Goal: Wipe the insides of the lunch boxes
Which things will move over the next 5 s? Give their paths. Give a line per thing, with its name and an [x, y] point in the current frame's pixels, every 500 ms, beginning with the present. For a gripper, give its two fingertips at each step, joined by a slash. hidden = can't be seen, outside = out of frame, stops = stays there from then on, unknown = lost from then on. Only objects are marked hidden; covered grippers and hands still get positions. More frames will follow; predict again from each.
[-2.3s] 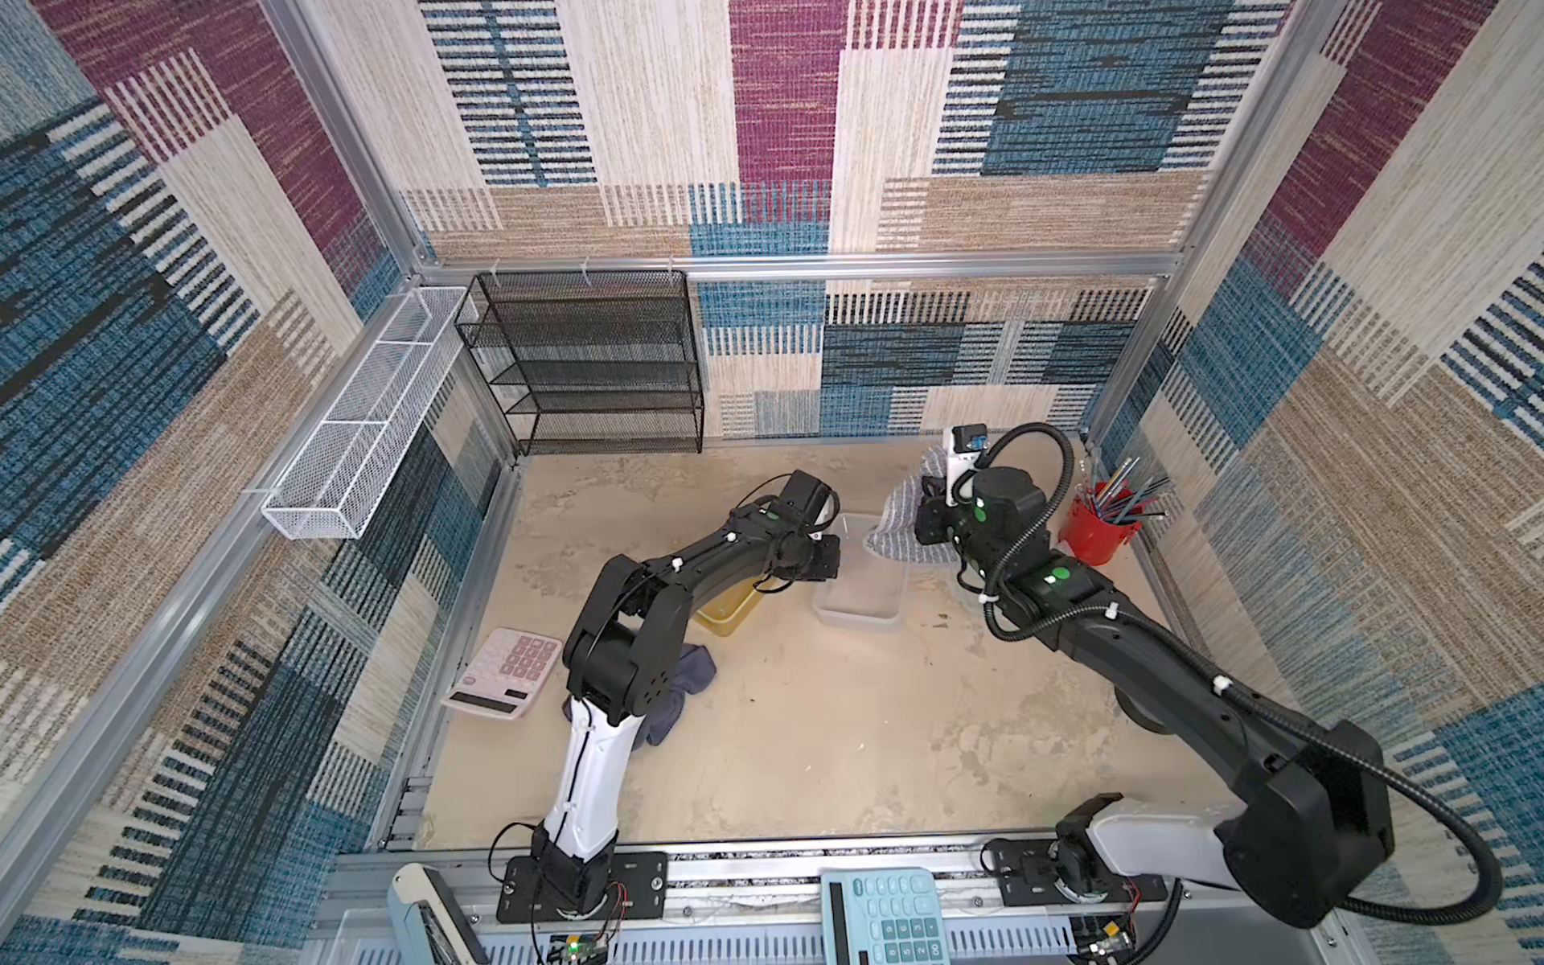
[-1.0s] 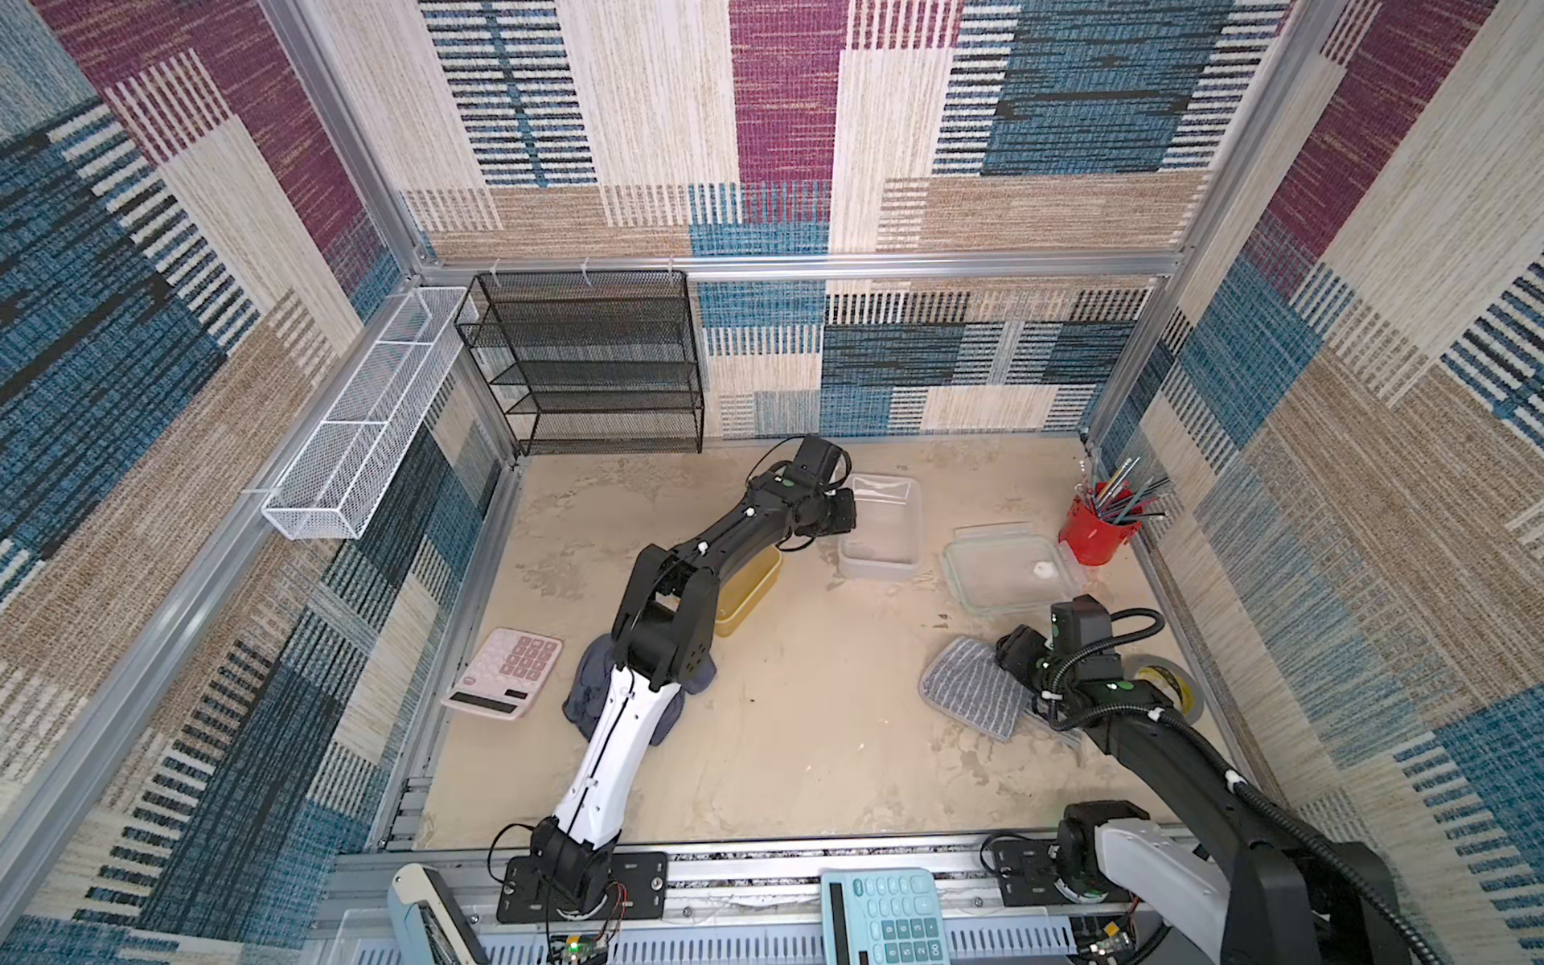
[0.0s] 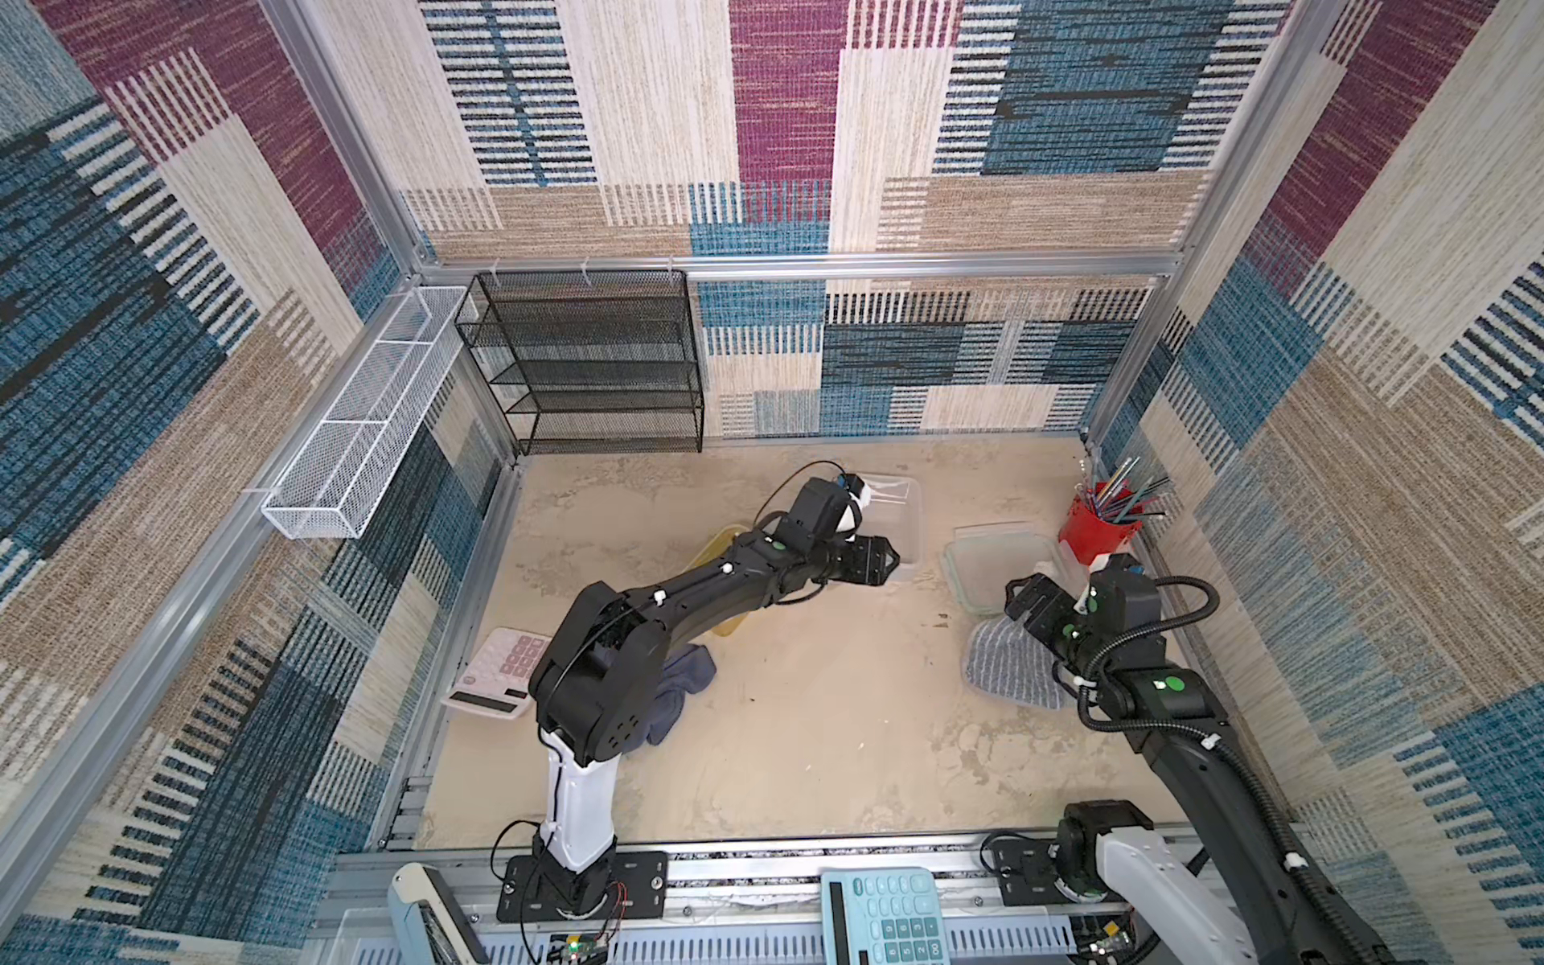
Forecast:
grey striped cloth: [1020, 661] [1011, 693] stops
robot's left gripper: [859, 554]/[896, 559] [922, 643]/[952, 660] [883, 615]/[930, 643] [710, 545]/[771, 551] [689, 571]/[734, 568] [707, 591]/[739, 587] [695, 599]/[731, 591] [696, 602]/[733, 594] [707, 607]/[741, 600] [693, 604]/[729, 595] [688, 599]/[724, 591]
robot's right gripper: [1010, 586]/[1057, 626] [1004, 609]/[1050, 653] [1004, 580]/[1046, 617] [867, 571]/[897, 590] [780, 581]/[800, 592] [760, 582]/[777, 592] [755, 573]/[779, 585] [767, 574]/[788, 586] [768, 583]/[779, 591] [757, 584]/[768, 593] [766, 576]/[781, 590]

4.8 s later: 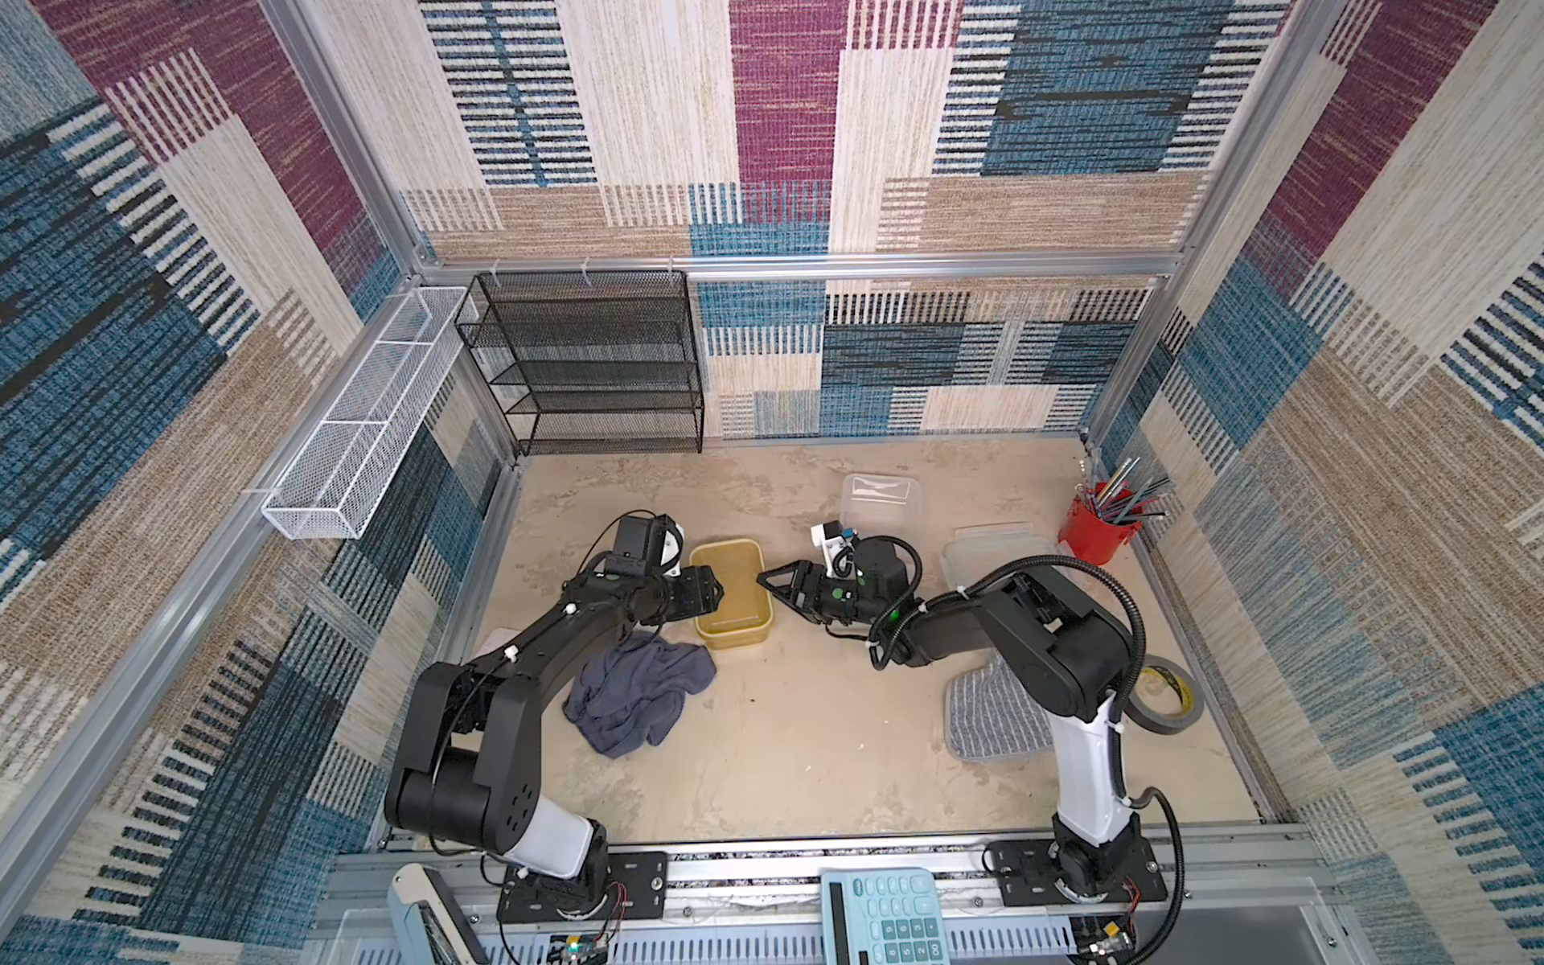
robot's left gripper: [686, 601]/[722, 592] [695, 605]/[730, 597] [696, 602]/[731, 593] [697, 598]/[731, 589] [697, 591]/[728, 583] [698, 588]/[728, 580] [695, 580]/[723, 574] [693, 570]/[722, 566] [684, 585]/[716, 580] [665, 603]/[706, 596] [690, 585]/[726, 582]

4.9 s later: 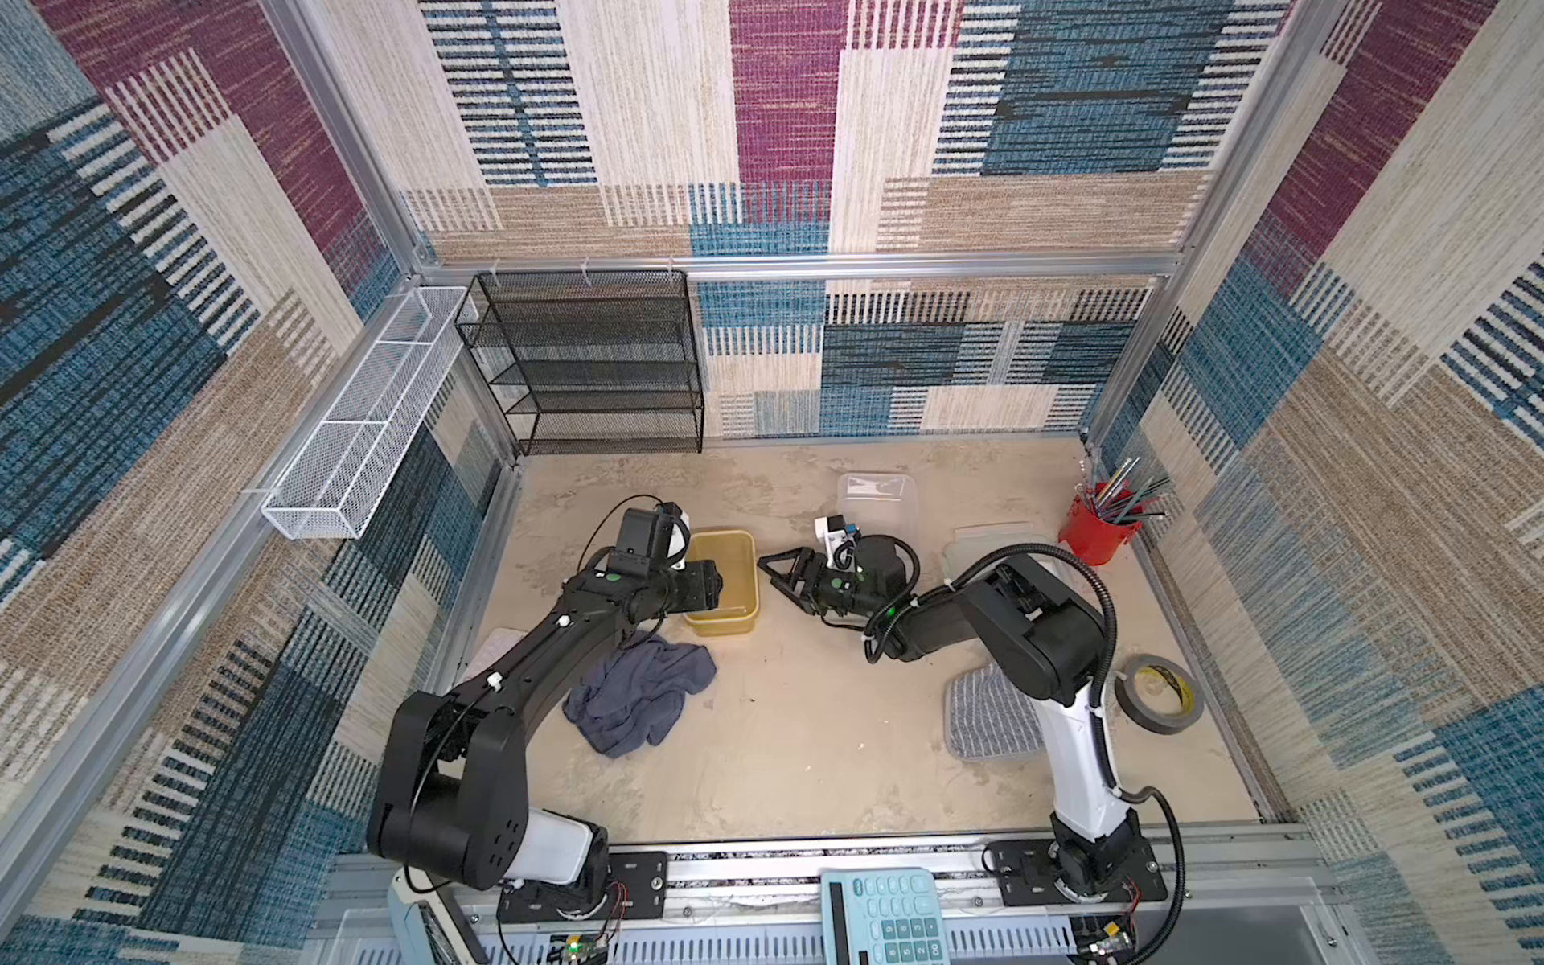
robot's left gripper: [683, 587]/[720, 583] [705, 577]/[734, 574] [711, 578]/[736, 571] [715, 576]/[736, 569] [719, 575]/[737, 569] [720, 574]/[738, 569] [721, 570]/[739, 566] [721, 566]/[739, 563] [713, 572]/[737, 567] [678, 574]/[717, 566] [621, 605]/[676, 590]

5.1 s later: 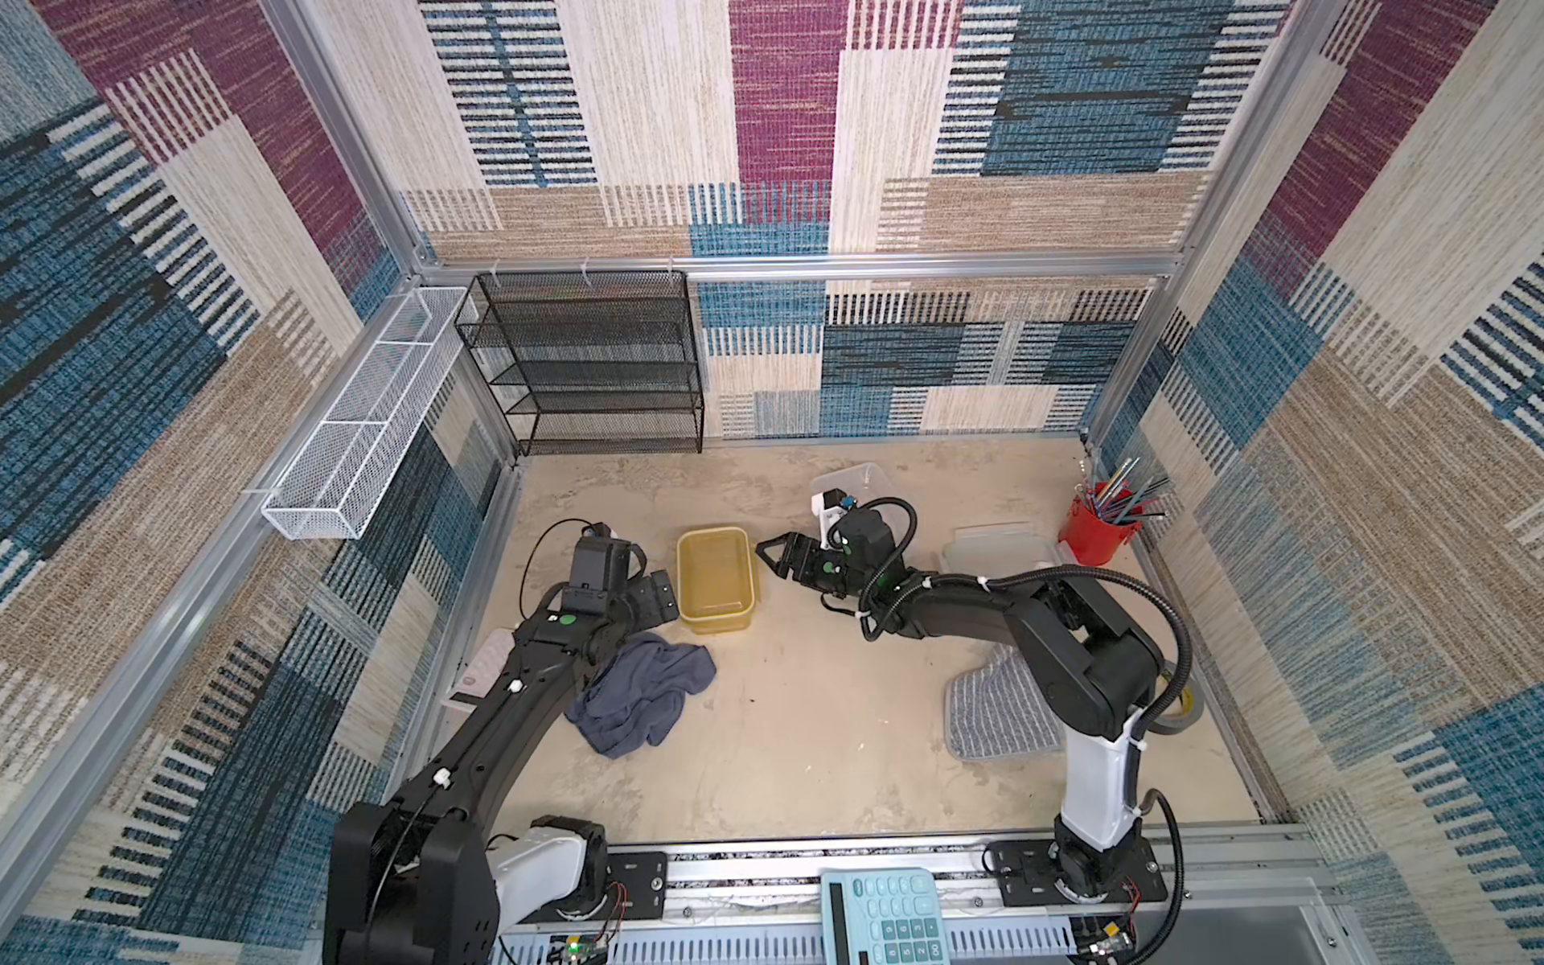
dark blue cloth: [637, 690] [637, 690] [632, 690] [629, 690] [634, 684] [685, 642] [751, 625] [808, 649] [808, 661] stops
robot's left gripper: [609, 607]/[667, 589] [534, 609]/[593, 572] [513, 615]/[573, 573] [513, 615]/[574, 574] [515, 621]/[576, 579] [532, 620]/[589, 581] [613, 596]/[670, 576] [640, 591]/[695, 575] [646, 588]/[701, 572] [652, 584]/[706, 569] [665, 587]/[715, 572]
robot's right gripper: [757, 548]/[785, 559] [657, 618]/[706, 599] [613, 673]/[662, 637] [600, 680]/[648, 646] [636, 677]/[650, 666] [677, 636]/[682, 631] [793, 591]/[799, 588] [834, 636]/[840, 634] [805, 660]/[859, 633] [792, 606]/[846, 577] [748, 561]/[782, 557]

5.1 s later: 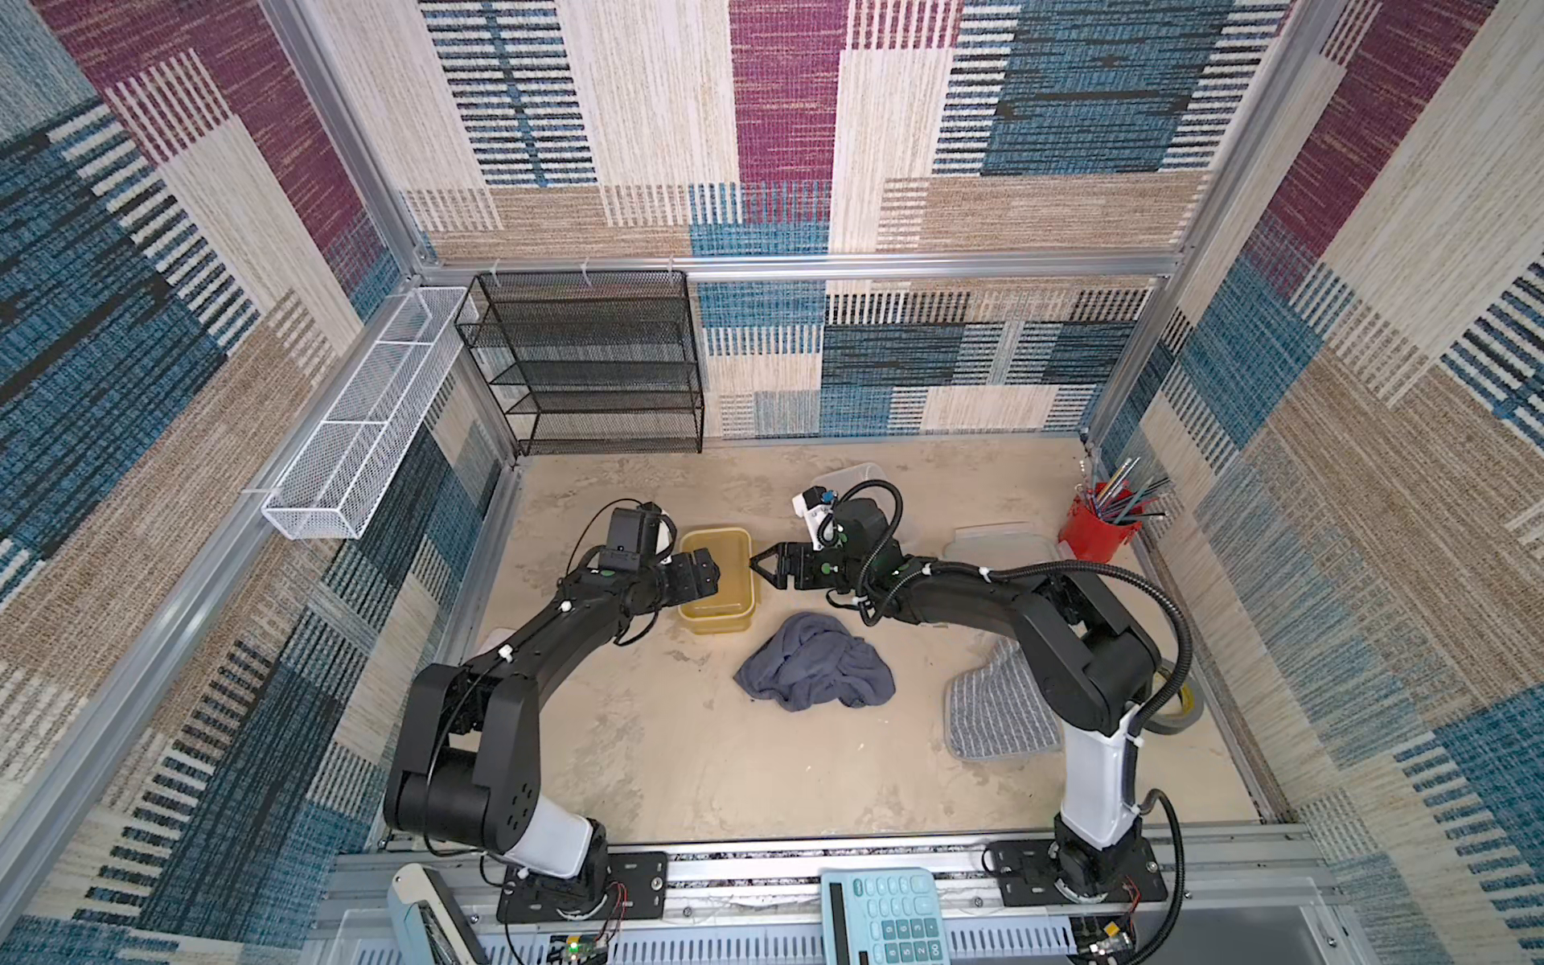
yellow lunch box with lid: [717, 579] [716, 579] [712, 579] [709, 584] [701, 603] [700, 606] [705, 601] [720, 589] [730, 583] [735, 581] [745, 581]
robot's left gripper: [668, 587]/[717, 572] [677, 582]/[725, 570] [677, 583]/[725, 570] [675, 587]/[727, 585] [684, 596]/[739, 604] [629, 619]/[691, 610] [664, 610]/[719, 600] [688, 584]/[740, 579] [696, 595]/[752, 605] [708, 608]/[765, 635] [718, 592]/[751, 606]
robot's right gripper: [750, 562]/[783, 561] [740, 570]/[762, 574] [739, 566]/[755, 572] [738, 553]/[751, 561] [740, 551]/[751, 560] [729, 573]/[750, 585] [728, 578]/[740, 588] [748, 562]/[762, 570] stops

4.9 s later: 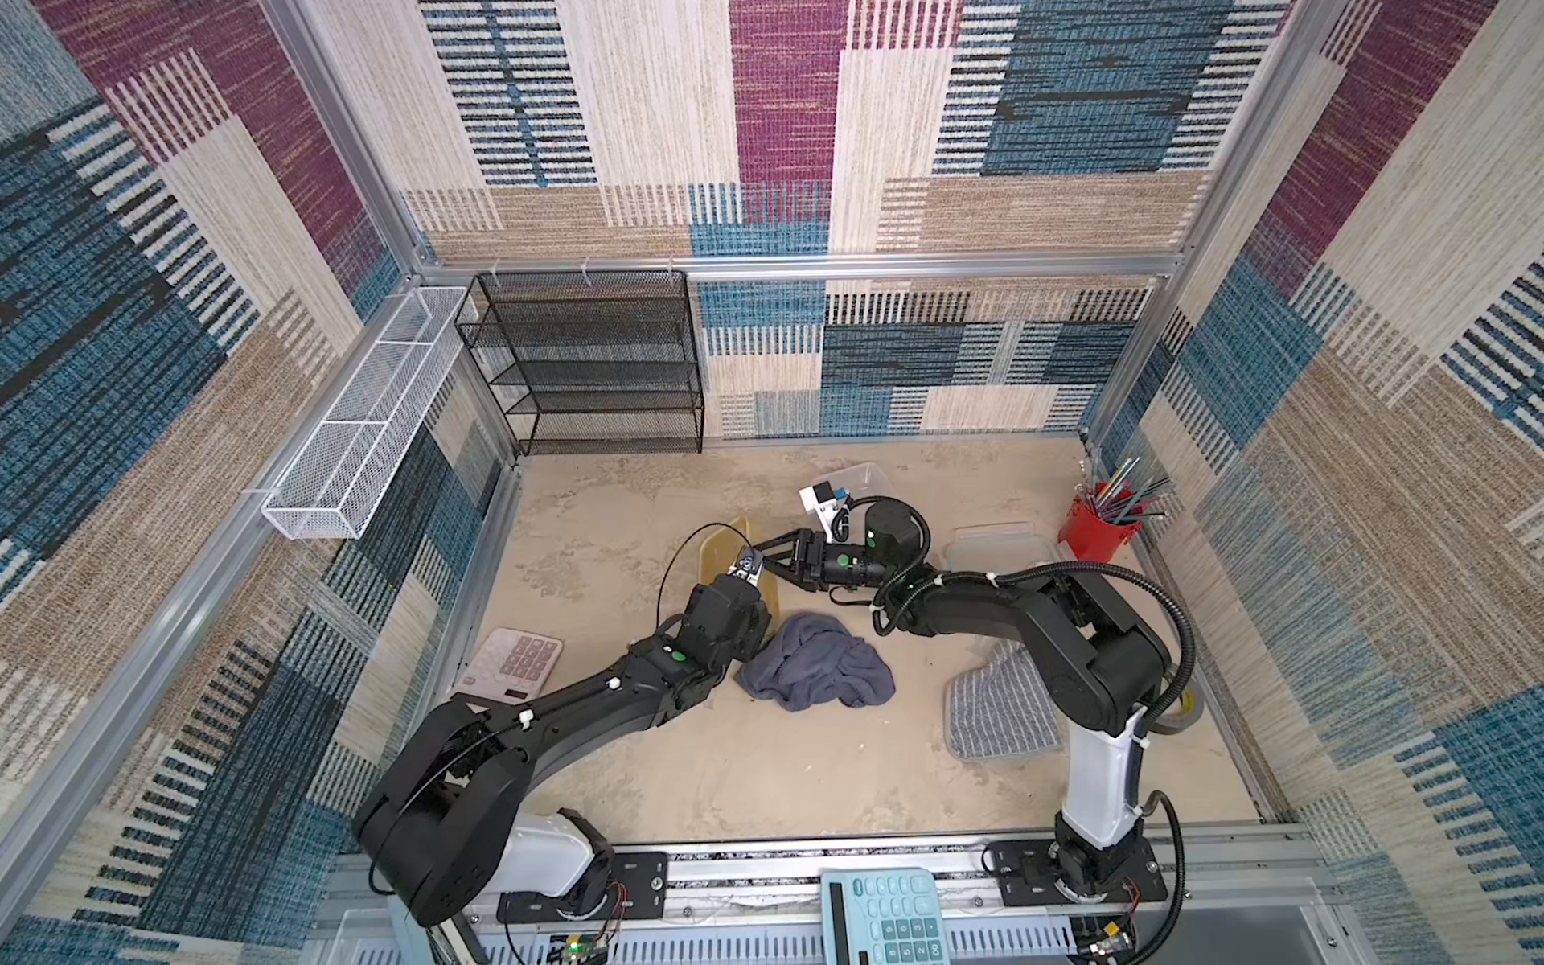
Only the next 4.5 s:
yellow lunch box with lid: [741, 581] [761, 584] [771, 593] [755, 591] [751, 587] [768, 602] [781, 619] stops
dark blue cloth: [815, 663] [820, 668] [827, 678] [822, 678] [811, 673] [824, 637] [782, 599] [795, 624] [797, 635] [791, 647]
robot's left gripper: [715, 592]/[755, 610] [721, 591]/[734, 597] [710, 584]/[719, 587] [692, 584]/[701, 586] [689, 579]/[699, 581] [704, 591]/[713, 593] [723, 598]/[732, 601] [732, 598]/[741, 601] stops
robot's right gripper: [752, 552]/[761, 562] [759, 554]/[779, 564] [790, 573]/[833, 580] [790, 659]/[848, 658] [797, 661]/[843, 657] [841, 636]/[846, 635] [797, 579]/[804, 575] [811, 610]/[816, 605] [811, 633]/[817, 629] [770, 676]/[775, 672]

